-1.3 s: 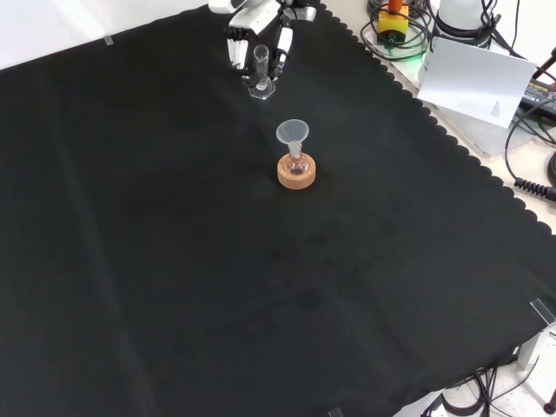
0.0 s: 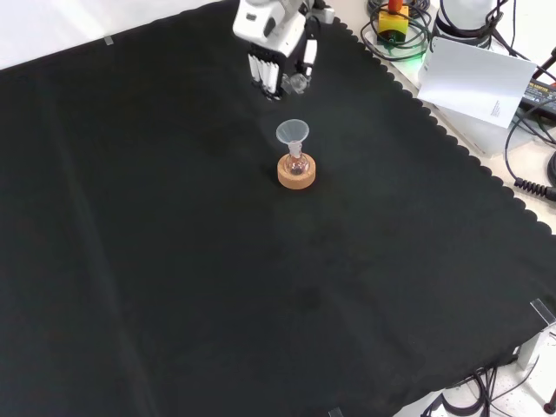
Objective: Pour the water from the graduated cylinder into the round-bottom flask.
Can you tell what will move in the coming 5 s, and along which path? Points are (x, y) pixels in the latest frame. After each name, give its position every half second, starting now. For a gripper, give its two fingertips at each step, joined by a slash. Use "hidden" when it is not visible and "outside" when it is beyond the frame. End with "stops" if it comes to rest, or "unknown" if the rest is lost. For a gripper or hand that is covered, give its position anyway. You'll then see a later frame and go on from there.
clear graduated cylinder: (293, 83) (289, 86) (286, 84) (285, 85) (285, 88) (286, 93) (289, 98) (291, 99) (291, 97) stops
robot gripper: (281, 93)/(300, 84) (280, 96)/(299, 86) (277, 95)/(295, 85) (276, 96)/(295, 85) (276, 97)/(294, 87) (277, 102)/(295, 90) (280, 105)/(298, 94) (282, 105)/(299, 94) (282, 103)/(300, 92) stops

